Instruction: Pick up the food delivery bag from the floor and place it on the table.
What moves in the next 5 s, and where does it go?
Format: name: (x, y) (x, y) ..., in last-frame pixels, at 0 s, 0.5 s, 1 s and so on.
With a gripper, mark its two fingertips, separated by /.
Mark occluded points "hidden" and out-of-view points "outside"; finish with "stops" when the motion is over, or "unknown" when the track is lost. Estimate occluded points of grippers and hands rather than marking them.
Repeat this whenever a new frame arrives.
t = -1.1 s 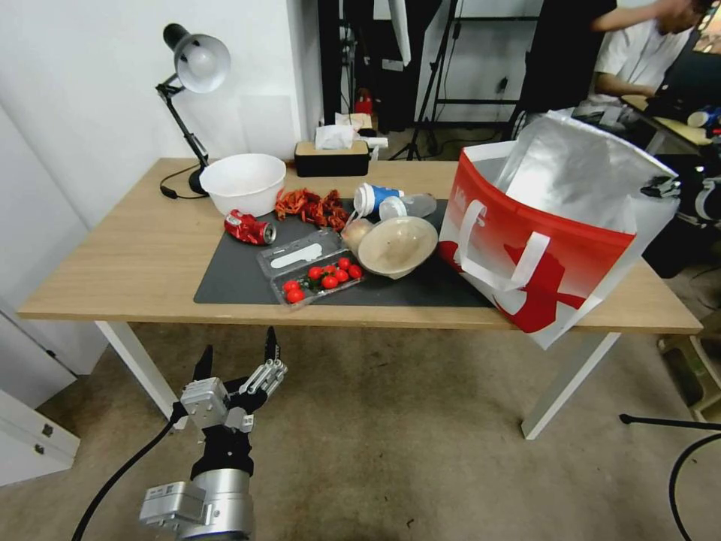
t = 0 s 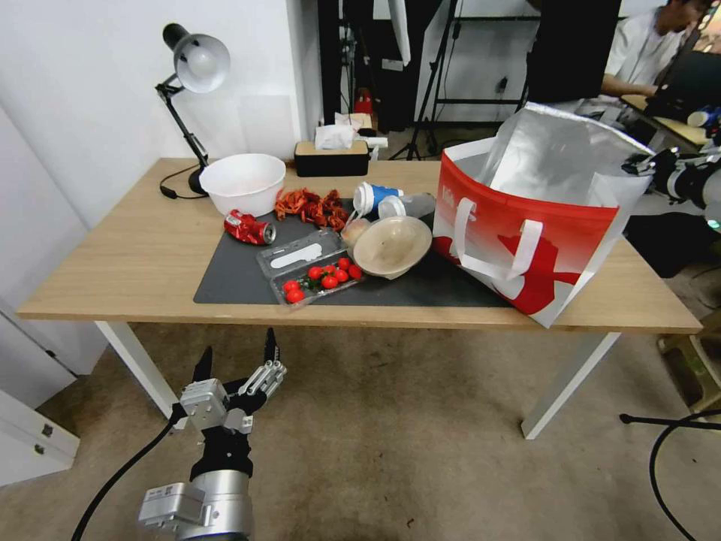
robot's left gripper: (213, 347)/(272, 329) (214, 348)/(272, 330) (212, 349)/(271, 331) (212, 349)/(271, 331) (212, 350)/(271, 332) (212, 349)/(271, 331) (212, 350)/(271, 332) (209, 346)/(269, 329) (208, 335)/(270, 320) (211, 321)/(276, 310) (220, 324)/(286, 316)
robot's right gripper: (627, 166)/(627, 166) (626, 167)/(625, 167) (618, 163)/(618, 163) (616, 164)/(606, 149) (622, 169)/(599, 134) (637, 154)/(608, 120) (649, 145)/(612, 118) (666, 131)/(623, 109) (662, 126)/(605, 123) (600, 181)/(535, 185) (603, 274)/(531, 271)

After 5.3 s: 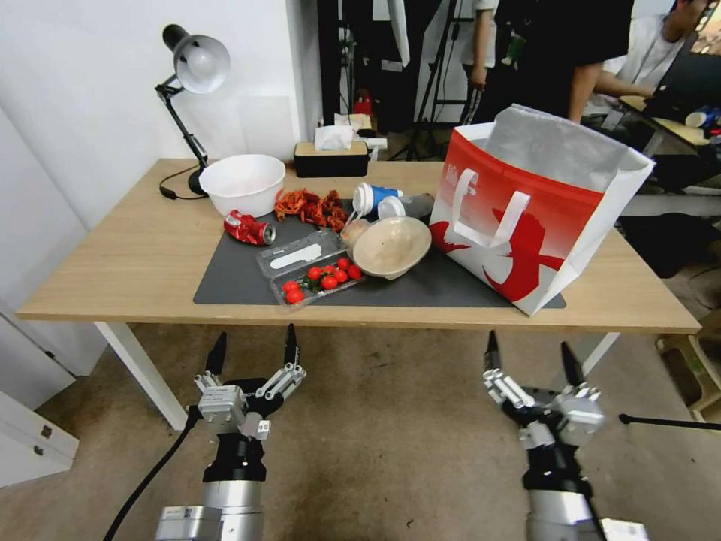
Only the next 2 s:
robot's right gripper: (577, 334)/(506, 323) (542, 350)/(476, 339) stops

